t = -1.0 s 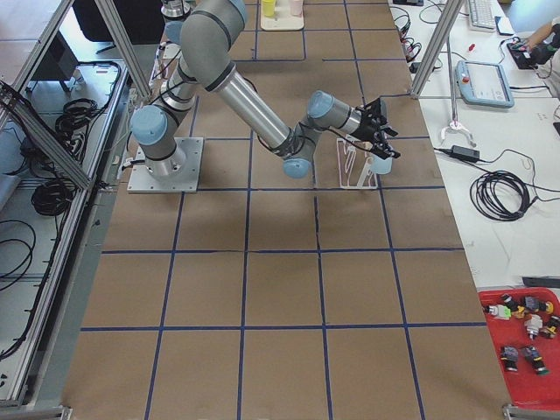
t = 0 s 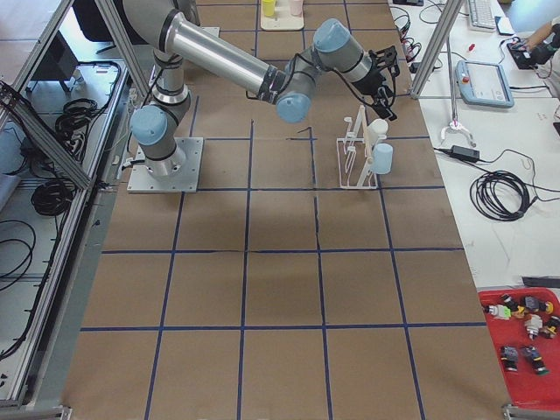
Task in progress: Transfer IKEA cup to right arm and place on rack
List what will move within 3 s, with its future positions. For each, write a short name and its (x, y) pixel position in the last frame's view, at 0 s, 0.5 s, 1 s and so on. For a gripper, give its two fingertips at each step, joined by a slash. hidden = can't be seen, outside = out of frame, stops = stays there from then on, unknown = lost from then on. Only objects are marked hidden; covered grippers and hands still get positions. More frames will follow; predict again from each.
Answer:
robot's right gripper: (392, 97)/(395, 118) (358, 80)/(360, 100) (314, 68)/(314, 86) (298, 53)/(297, 71) stops

